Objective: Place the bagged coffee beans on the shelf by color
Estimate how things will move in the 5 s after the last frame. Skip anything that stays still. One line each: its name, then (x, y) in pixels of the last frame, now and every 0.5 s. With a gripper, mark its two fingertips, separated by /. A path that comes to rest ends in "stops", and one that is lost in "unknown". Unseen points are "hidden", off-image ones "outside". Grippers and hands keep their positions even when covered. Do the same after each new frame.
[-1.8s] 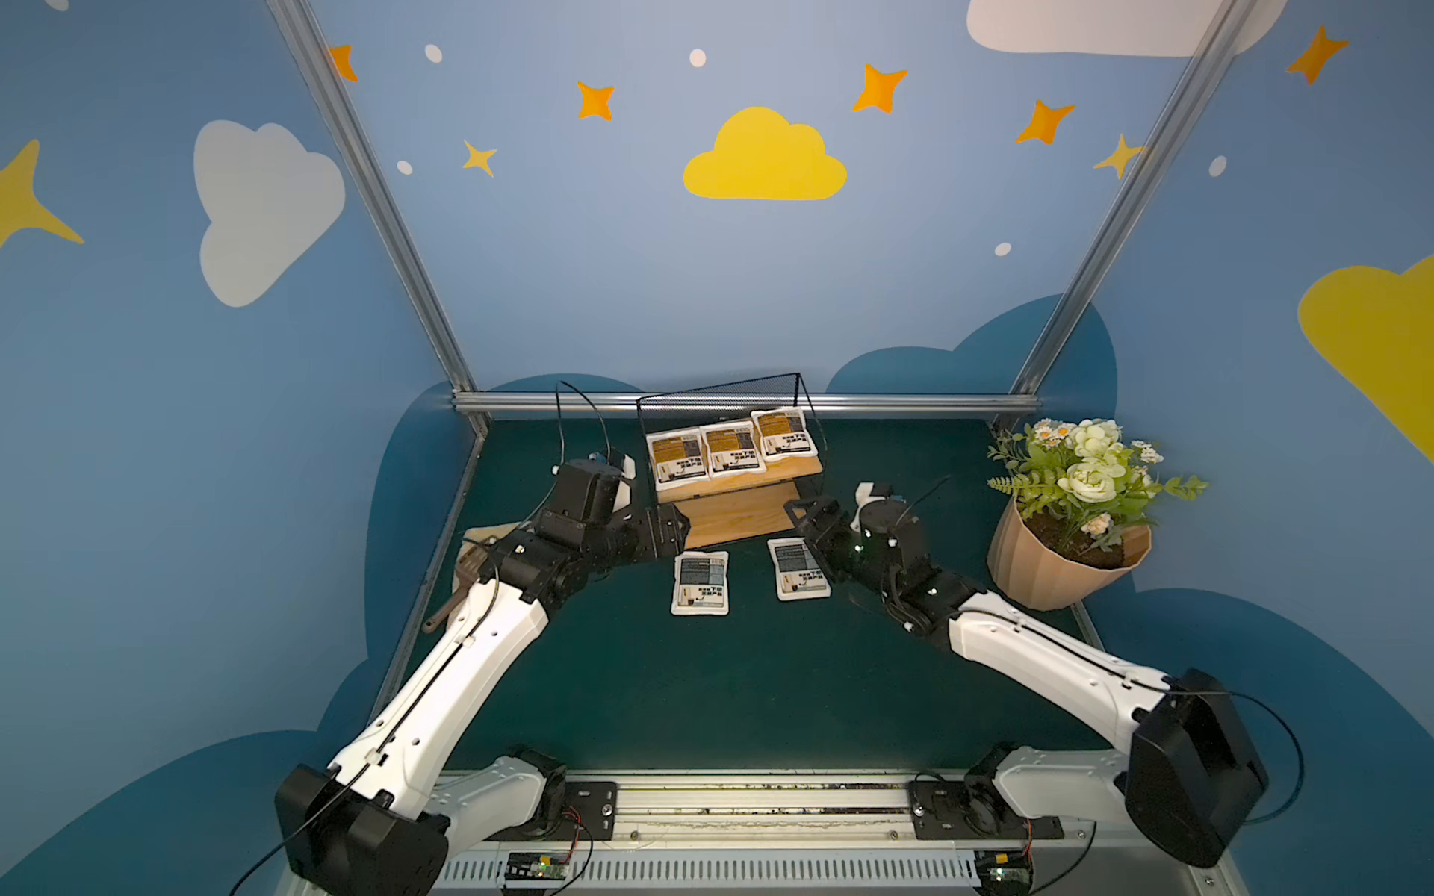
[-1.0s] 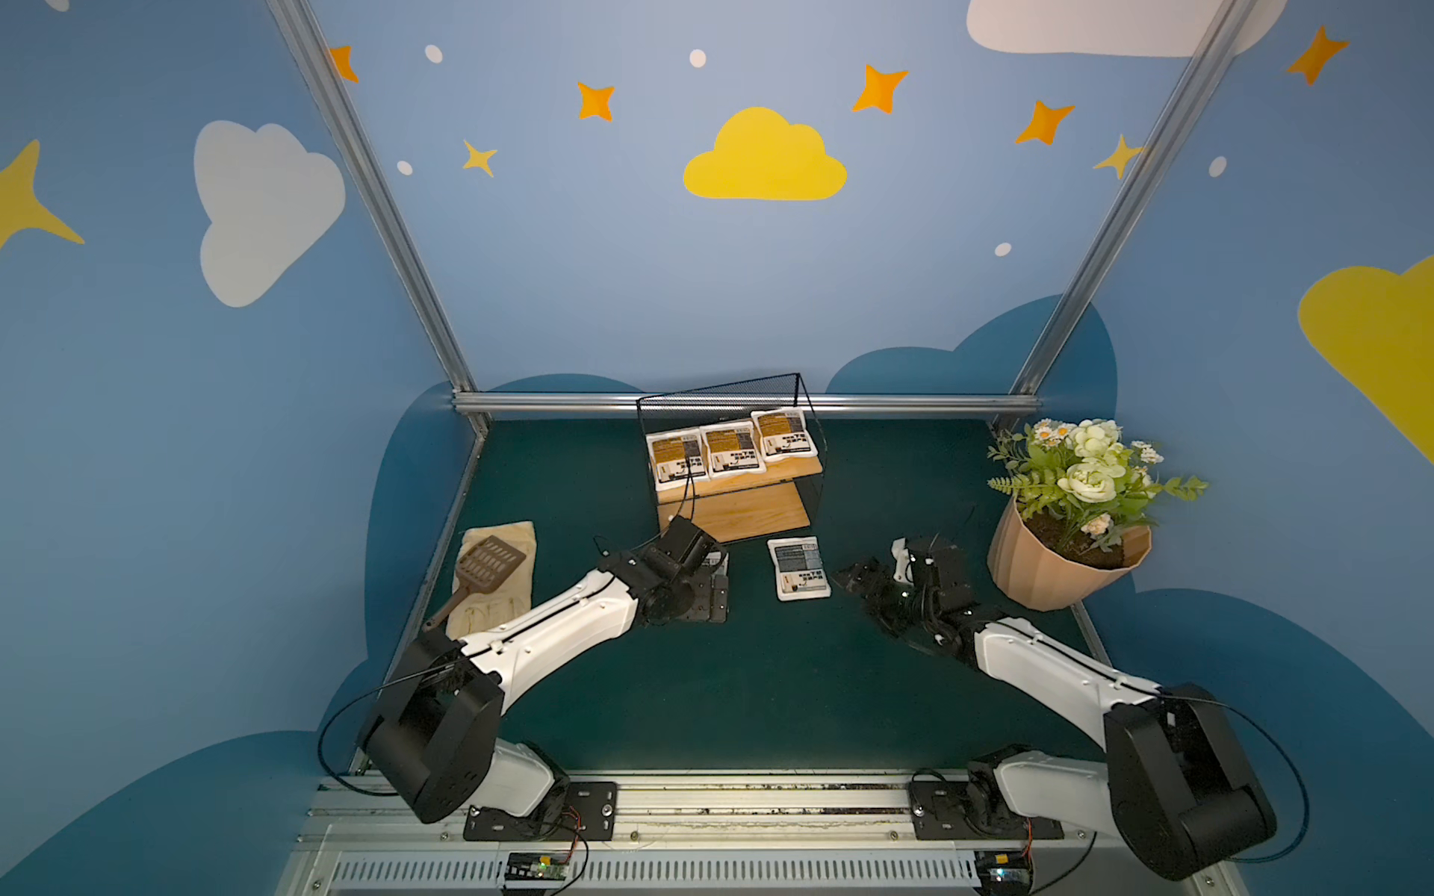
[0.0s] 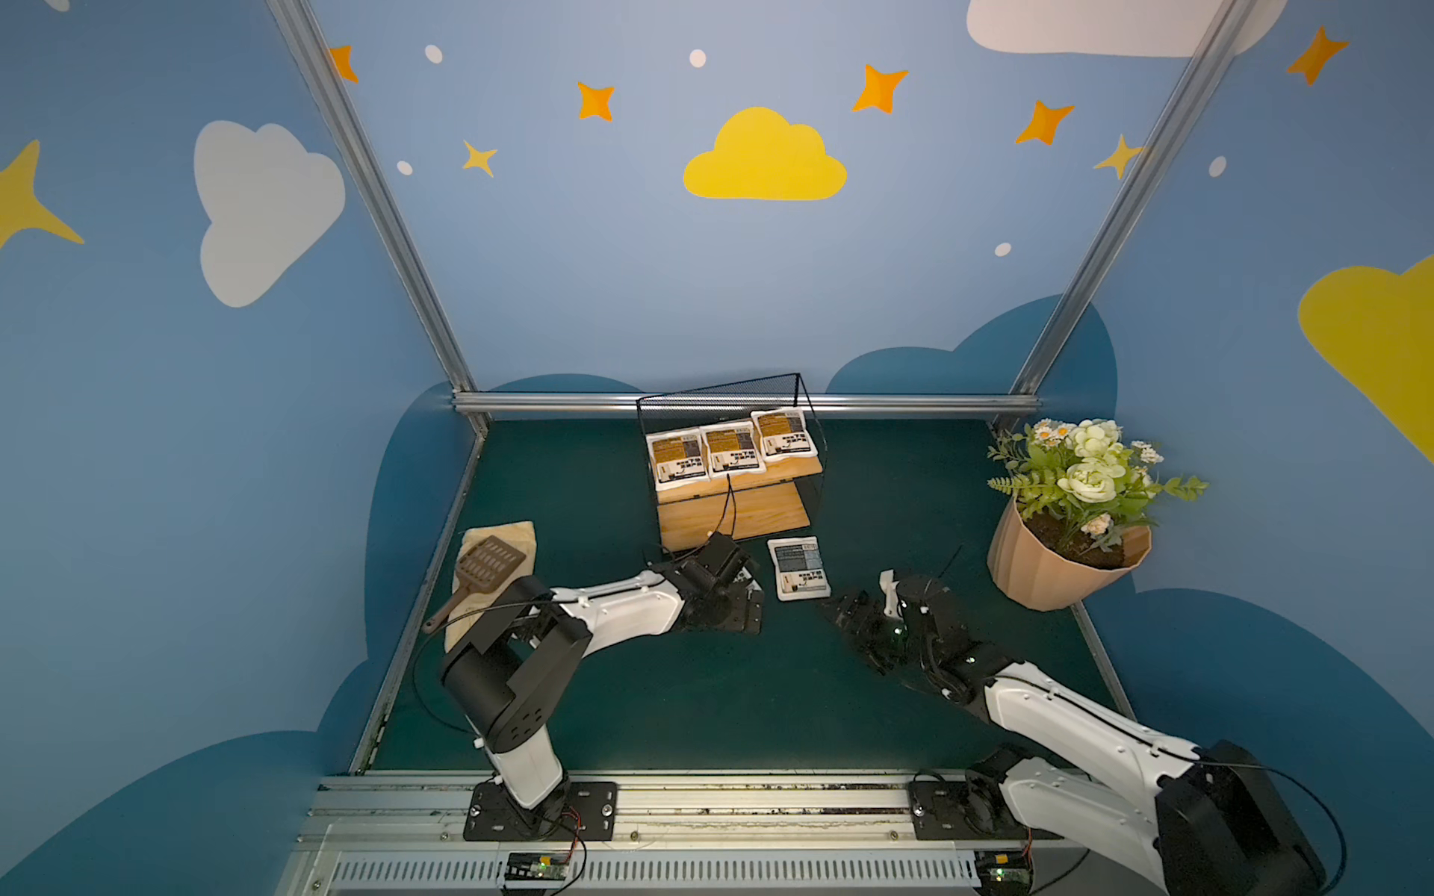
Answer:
grey coffee bag: (726, 582) (726, 580) (726, 580) (721, 580) (719, 579) (722, 581) (730, 588) (727, 581) (715, 554) (698, 521) (689, 513)
left gripper: (760, 603)/(755, 614) (735, 587)/(733, 600) (706, 578)/(704, 591) (721, 571)/(717, 585) (724, 571)/(719, 582) (718, 574)/(713, 585) (703, 579)/(699, 593) (666, 577)/(663, 590) (645, 570)/(642, 585) (636, 563)/(632, 579) (628, 562)/(626, 578)
right gripper: (825, 600)/(838, 620) (827, 598)/(827, 620) (764, 591)/(766, 618) (739, 589)/(755, 609) (732, 582)/(746, 600) (733, 585)/(743, 599) (741, 599)/(746, 606) (740, 592)/(745, 599) (724, 565)/(729, 572) (700, 529)/(704, 536) (689, 520)/(693, 527)

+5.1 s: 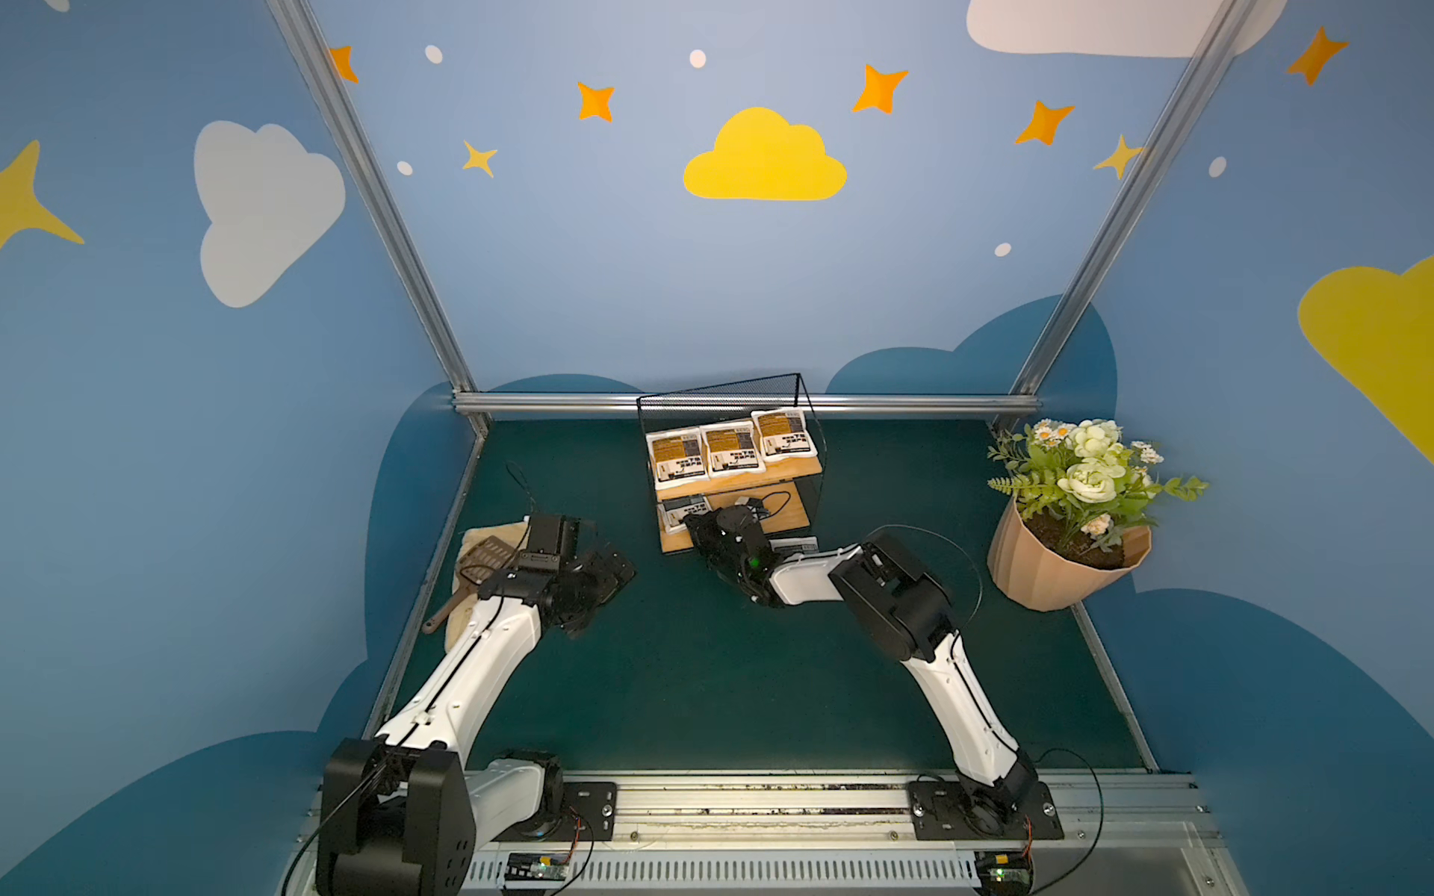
grey coffee bag: (798, 567) (798, 567) (798, 567) (798, 567) (798, 567) (798, 567) (798, 567) (798, 567) (787, 574) (771, 585) (771, 585)
left gripper: (627, 562)/(625, 578) (628, 563)/(625, 578) (630, 567)/(628, 580) (632, 567)/(630, 580) (633, 567)/(631, 580) (636, 567)/(632, 580) (688, 576)/(686, 589) (724, 576)/(721, 591) (732, 574)/(730, 589) (748, 574)/(746, 587) (766, 567)/(762, 578)
right gripper: (688, 520)/(692, 526) (683, 512)/(693, 536) (681, 517)/(694, 551) (682, 517)/(691, 550) (689, 529)/(700, 555) (717, 562)/(717, 578) (794, 544)/(810, 564) (820, 544)/(838, 560) (795, 552)/(813, 566) (795, 580)/(810, 596) (806, 607)/(819, 625)

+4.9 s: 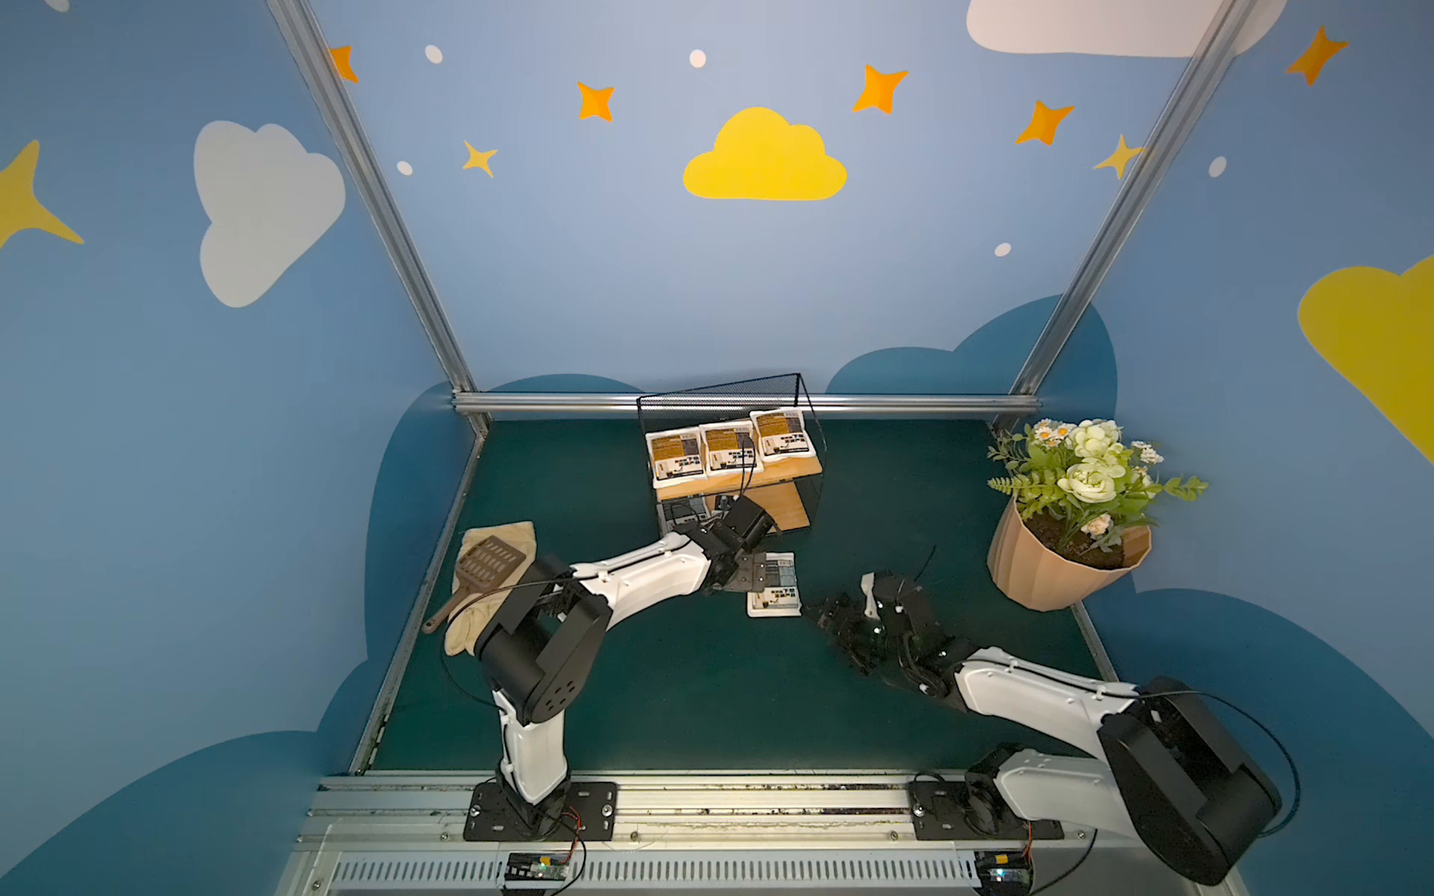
grey coffee bag: (771, 585) (771, 585) (768, 582) (768, 582) (768, 582) (767, 588) (762, 579) (755, 543) (745, 518) (736, 507) (735, 504)
left gripper: (766, 567)/(762, 578) (766, 569)/(762, 580) (771, 571)/(766, 582) (769, 572)/(765, 583) (763, 573)/(761, 584) (721, 571)/(717, 584) (673, 572)/(671, 587) stops
right gripper: (809, 607)/(822, 625) (793, 607)/(807, 627) (775, 585)/(791, 620) (771, 583)/(783, 616) (773, 590)/(779, 604) (772, 597)/(777, 606) (768, 588)/(773, 597) (760, 552)/(765, 561) (749, 526)/(754, 534) (740, 512)/(744, 521) (738, 505)/(743, 521)

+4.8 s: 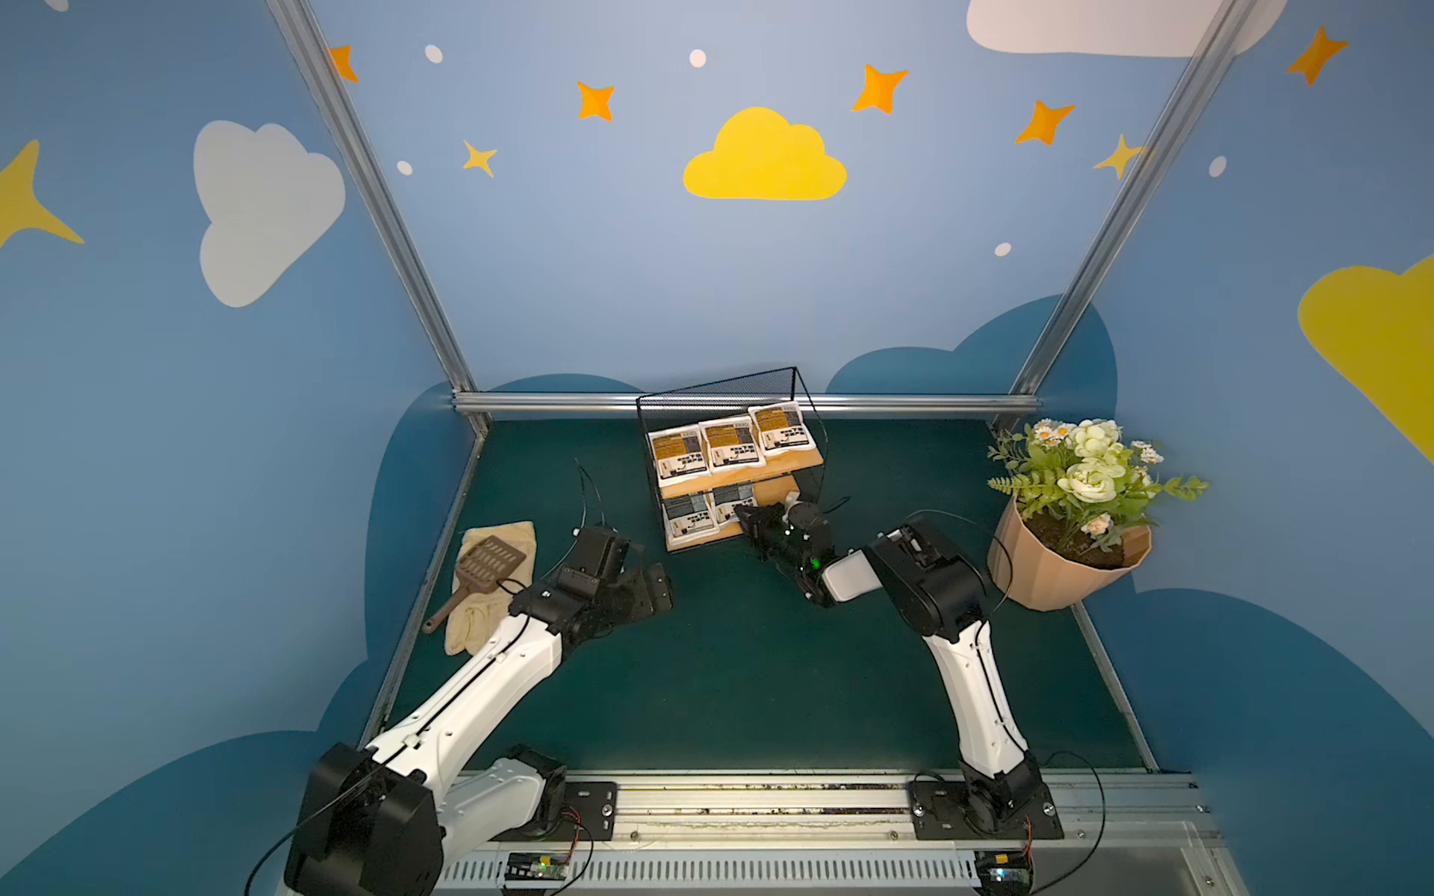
left gripper: (668, 580)/(666, 596) (666, 583)/(664, 599) (666, 585)/(663, 600) (667, 585)/(664, 600) (668, 585)/(666, 600) (668, 585)/(666, 600) (660, 564)/(659, 580) (631, 554)/(631, 570) (615, 564)/(615, 578) stops
right gripper: (737, 508)/(742, 517) (740, 497)/(746, 528) (745, 487)/(754, 533) (754, 483)/(763, 529) (759, 491)/(772, 528) (772, 516)/(782, 538) (836, 511)/(838, 532) (926, 517)/(920, 538) (941, 549)/(934, 568) (919, 553)/(915, 571) (907, 556)/(905, 573)

